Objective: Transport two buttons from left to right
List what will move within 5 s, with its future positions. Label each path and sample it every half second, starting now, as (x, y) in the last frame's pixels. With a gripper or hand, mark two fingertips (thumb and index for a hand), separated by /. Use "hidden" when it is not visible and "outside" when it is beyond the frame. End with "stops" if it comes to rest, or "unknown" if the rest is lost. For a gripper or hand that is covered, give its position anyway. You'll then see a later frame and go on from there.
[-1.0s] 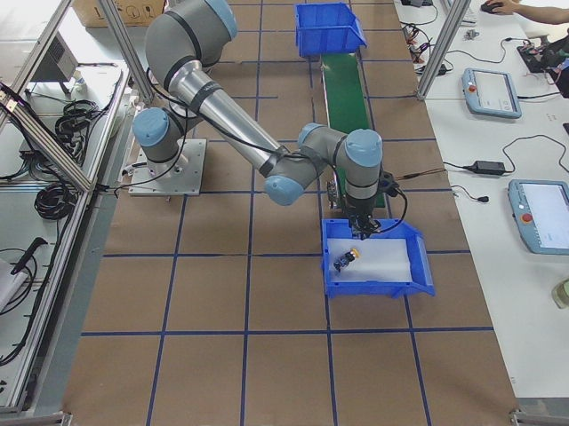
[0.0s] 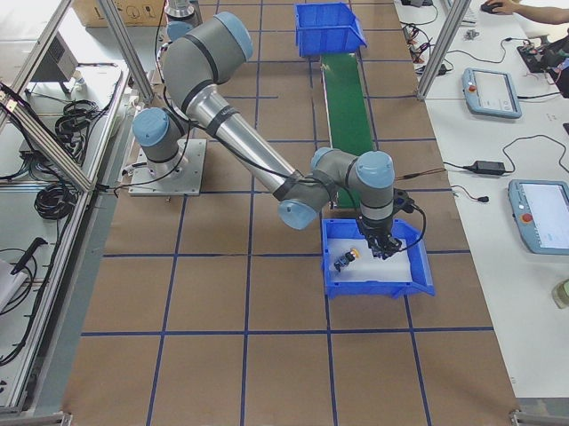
human hand: (492, 11)/(485, 4) (497, 10)/(490, 4) (505, 10)/(500, 4) outside outside outside outside outside outside outside outside
robot's left gripper: outside outside outside outside outside outside outside outside/(317, 0) outside outside outside
robot's right gripper: (373, 247)/(386, 258) (377, 250)/(390, 261) (380, 248)/(392, 258) (382, 249)/(394, 259) (382, 247)/(395, 258) (382, 244)/(396, 255) (375, 204)/(391, 216) (365, 147)/(381, 157) (350, 94)/(361, 106) (313, 69)/(315, 88) (300, 67)/(300, 85)

